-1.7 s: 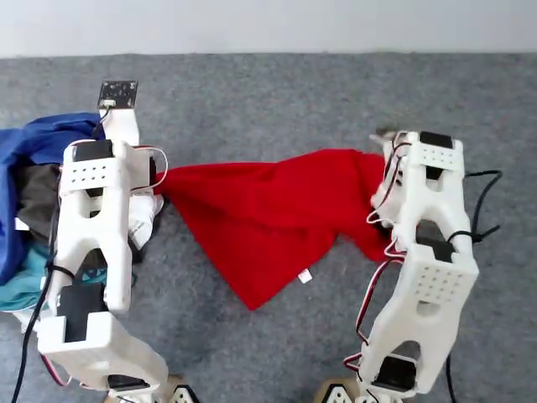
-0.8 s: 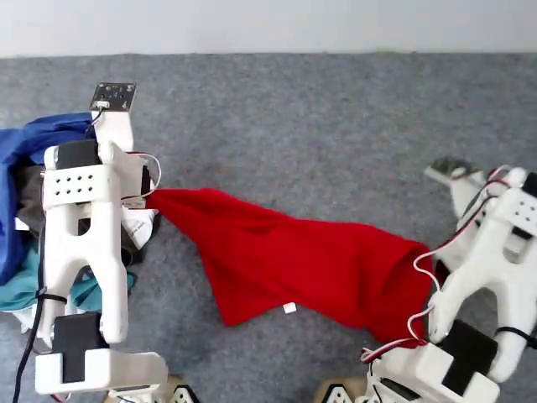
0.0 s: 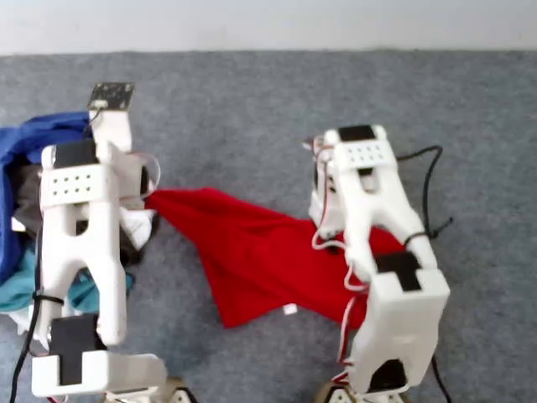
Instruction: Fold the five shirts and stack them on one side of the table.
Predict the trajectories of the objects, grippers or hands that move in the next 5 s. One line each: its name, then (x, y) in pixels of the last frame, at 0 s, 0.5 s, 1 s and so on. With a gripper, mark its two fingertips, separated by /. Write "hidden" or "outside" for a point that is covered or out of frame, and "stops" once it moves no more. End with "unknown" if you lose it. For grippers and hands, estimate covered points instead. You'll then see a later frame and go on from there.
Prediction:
red T-shirt: (312, 263) (312, 263) (312, 261) (312, 248) (311, 242) (309, 244) (311, 250) stops
right gripper: (332, 252)/(352, 242) (335, 249)/(348, 243) (337, 231)/(345, 228) (342, 177)/(349, 176) (357, 160)/(371, 160) (376, 193)/(394, 194) (386, 244)/(397, 245) (359, 216)/(375, 214) (337, 192)/(353, 188) (336, 192)/(348, 189) (334, 192)/(343, 190)

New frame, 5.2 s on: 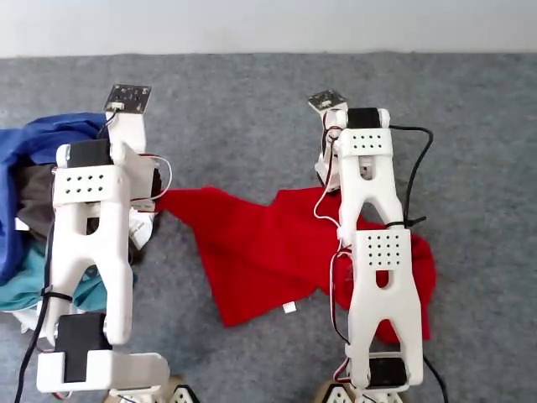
red T-shirt: (312, 254) (312, 196) (367, 190) (351, 226) (324, 170) (310, 171) (319, 183) (357, 155) (361, 214) (331, 176) (322, 185)
left gripper: (149, 201)/(154, 201) (154, 116)/(160, 118) (126, 80)/(135, 84) (112, 103)/(122, 109) (169, 57)/(179, 59) (187, 80)/(194, 82) (178, 95)/(187, 97) (154, 53)/(164, 58) (128, 118)/(138, 123) (168, 57)/(178, 60) (192, 81)/(200, 84)
right gripper: (334, 192)/(341, 190) (408, 67)/(417, 64) outside outside (444, 21)/(454, 19) (420, 70)/(428, 69) (437, 97)/(445, 95) (527, 21)/(535, 17) outside (458, 28)/(468, 25) (443, 64)/(451, 62)

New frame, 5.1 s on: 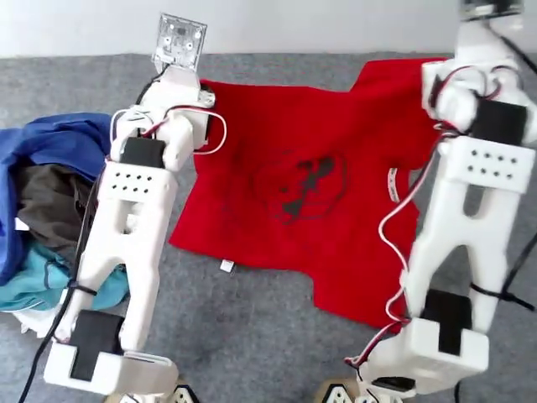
red T-shirt: (321, 186) (365, 174) (352, 177) (332, 168) (332, 190) (340, 223) (339, 228) (338, 233) stops
left gripper: (196, 86)/(204, 89) (161, 88)/(171, 95) (165, 85)/(174, 91) (202, 71)/(210, 74) (226, 123)/(234, 126) (226, 212)/(232, 214) (215, 228)/(221, 231) (204, 245)/(210, 248) (192, 246)/(207, 251) (164, 233)/(184, 240) (210, 195)/(232, 201)
right gripper: (440, 71)/(448, 70) outside outside (453, 33)/(462, 32) (444, 89)/(452, 88) (460, 158)/(466, 154) (449, 217)/(455, 213) (438, 276)/(444, 272) (435, 289)/(445, 282) (458, 272)/(474, 259) (412, 212)/(432, 204)

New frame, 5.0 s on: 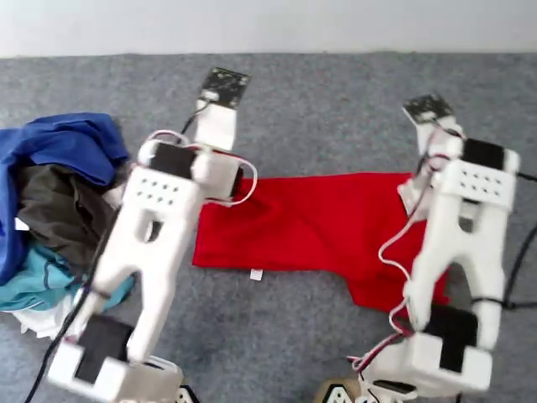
left gripper: (207, 194)/(230, 201) (212, 192)/(231, 197) (206, 185)/(218, 189) (199, 183)/(207, 185) (193, 208)/(206, 211) (187, 233)/(206, 238) (207, 241)/(228, 248) (196, 261)/(216, 268) (182, 244)/(204, 251) (186, 205)/(211, 209) (184, 205)/(208, 207)
right gripper: (413, 215)/(433, 207) (413, 200)/(430, 196) (417, 196)/(430, 194) (421, 193)/(430, 193) (423, 192)/(431, 192) (424, 191)/(432, 191) (425, 191)/(432, 191) (425, 191)/(432, 191) (424, 180)/(434, 177) (416, 181)/(430, 171) (404, 234)/(414, 220)

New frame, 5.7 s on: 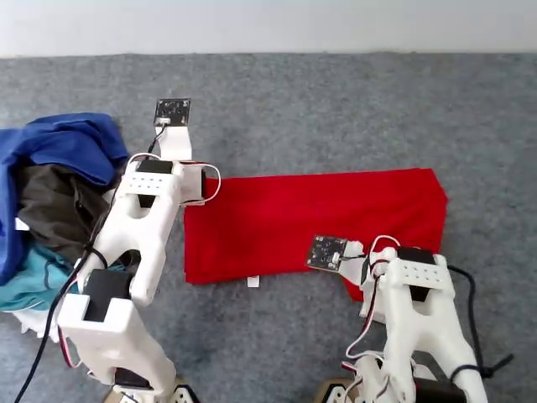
red T-shirt: (326, 232) (323, 229) (316, 224) (312, 222) stops
left gripper: (180, 204)/(204, 205) (180, 204)/(204, 205) (180, 204)/(204, 205) (180, 204)/(204, 205) (180, 204)/(204, 205) (180, 204)/(204, 205) (180, 204)/(204, 205) (180, 204)/(204, 205) (177, 226)/(209, 224) (174, 244)/(213, 240) (164, 245)/(204, 241)
right gripper: (387, 312)/(392, 293) (391, 282)/(395, 275) (386, 233)/(390, 226) (391, 200)/(396, 193) (412, 193)/(421, 183) (371, 235)/(378, 229) (356, 237)/(363, 232) (365, 208)/(373, 203) (376, 205)/(383, 201) (380, 209)/(387, 205) (377, 210)/(384, 206)

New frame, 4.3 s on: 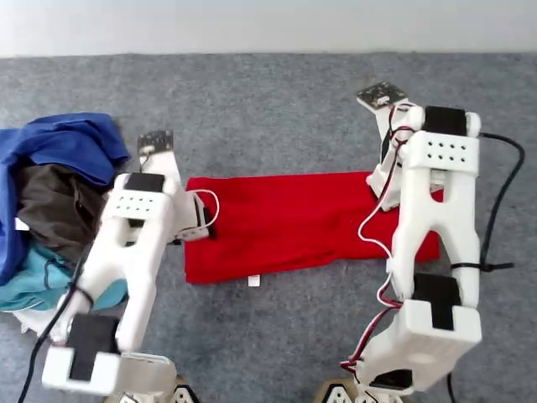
left gripper: (175, 242)/(213, 238) (174, 249)/(213, 244) (165, 245)/(205, 242) (176, 245)/(203, 245) (194, 230)/(203, 231) (212, 212)/(219, 212) (201, 210)/(208, 210) (191, 227)/(218, 227) (174, 241)/(210, 238) (183, 243)/(211, 243) (218, 231)/(233, 234)
right gripper: (382, 208)/(389, 204) (377, 210)/(384, 206) (377, 210)/(384, 206) (377, 210)/(384, 206) (380, 197)/(387, 193) (394, 177)/(402, 174) (420, 175)/(427, 171) (413, 174)/(420, 170) (413, 174)/(420, 170) (413, 171)/(421, 167) (433, 159)/(441, 156)

